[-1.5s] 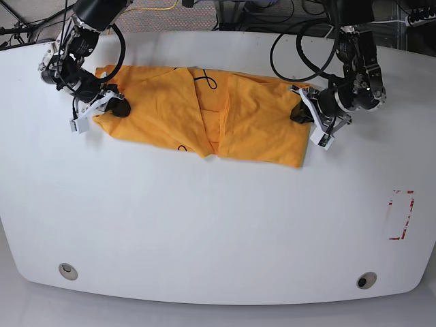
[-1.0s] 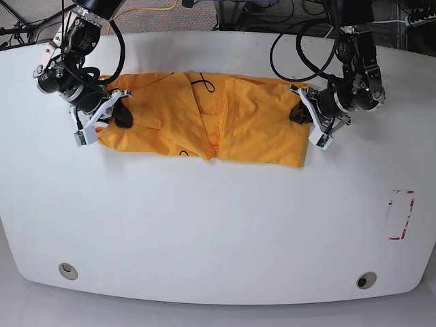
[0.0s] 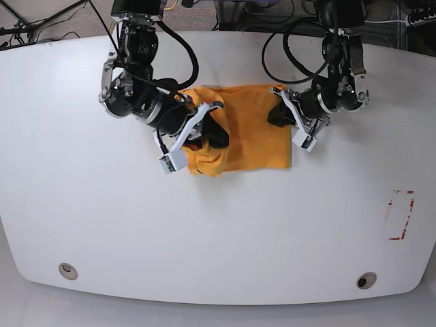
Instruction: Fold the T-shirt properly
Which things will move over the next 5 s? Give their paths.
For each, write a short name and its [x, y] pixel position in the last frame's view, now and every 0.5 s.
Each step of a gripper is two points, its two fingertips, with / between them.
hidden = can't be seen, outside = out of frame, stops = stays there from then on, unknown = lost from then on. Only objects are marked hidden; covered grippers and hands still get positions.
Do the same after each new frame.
robot's left gripper: [273, 124]/[273, 124] [273, 124]/[273, 124] [273, 124]/[273, 124] [273, 126]/[269, 124] [283, 143]/[271, 137] [322, 163]/[309, 155] [418, 141]/[405, 139] [432, 129]/[419, 128] [425, 118]/[412, 118] [413, 115]/[399, 115] [412, 115]/[399, 115]
robot's right gripper: [222, 145]/[220, 146] [238, 147]/[236, 148] [273, 138]/[242, 156] [270, 142]/[240, 157] [251, 145]/[223, 158] [258, 148]/[231, 166] [287, 162]/[262, 182] [301, 158]/[278, 178] [288, 165]/[286, 167] [292, 174]/[292, 175] [295, 184]/[294, 185]

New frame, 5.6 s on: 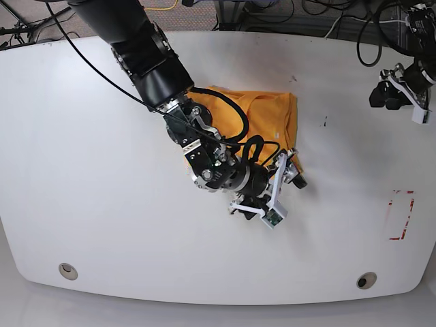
orange T-shirt: [243, 134] [242, 134] [242, 134] [242, 134] [241, 134] [243, 134] [248, 134] [253, 132] [262, 126] stops
robot's left gripper: [390, 113]/[377, 111] [348, 134]/[333, 125] [292, 133]/[286, 130] [276, 126]/[270, 122] [276, 131]/[270, 128] [280, 133]/[275, 130] [281, 148]/[275, 146] [287, 163]/[282, 160] [293, 176]/[288, 173] [287, 149]/[281, 146] [280, 124]/[275, 121]
robot's right gripper: [302, 187]/[282, 204] [252, 196]/[231, 208] [209, 177]/[203, 180] [205, 175]/[199, 178] [207, 175]/[202, 177] [204, 166]/[198, 168] [202, 151]/[199, 152] [215, 126]/[212, 127] [224, 111]/[221, 113] [219, 131]/[217, 132] [219, 127]/[216, 128]

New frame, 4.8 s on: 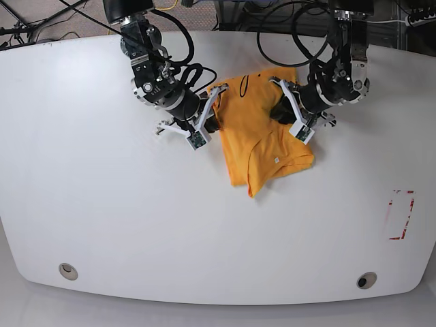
orange T-shirt: [262, 127] [262, 131] [265, 129] [265, 129] [265, 129] [266, 129] [282, 132] [338, 132] [391, 129] [411, 124] [423, 121]
robot's left gripper: [280, 127]/[274, 124] [287, 132]/[281, 129] [294, 141]/[288, 137] [300, 168]/[284, 161] [273, 168]/[254, 162] [280, 152]/[263, 148] [300, 154]/[283, 148] [355, 154]/[340, 149] [402, 150]/[388, 143] [427, 145]/[414, 137] outside/[429, 144]
robot's right gripper: [218, 131]/[215, 132] [222, 116]/[220, 117] [225, 112]/[222, 114] [209, 126]/[206, 127] [196, 131]/[193, 133] stops

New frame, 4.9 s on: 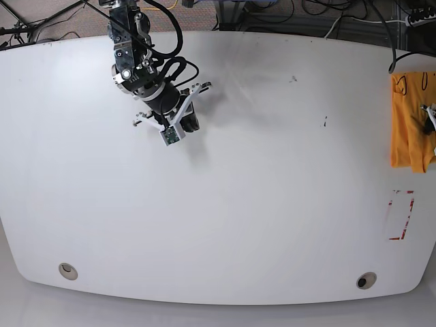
robot's left gripper: outside/[427, 139] outside/[429, 169] [422, 189]/[407, 180] [378, 171]/[359, 164] [326, 153]/[307, 149] [300, 94]/[281, 87] [301, 30]/[282, 23] outside outside outside [308, 11]/[294, 10]
robot's right gripper: [196, 131]/[193, 132] [196, 131]/[193, 132] [196, 133]/[193, 135] [194, 143]/[191, 145] [175, 133]/[172, 134] [152, 92]/[149, 93] [148, 46]/[145, 47] [160, 4]/[157, 5] outside [171, 1]/[169, 1] [167, 6]/[165, 6]

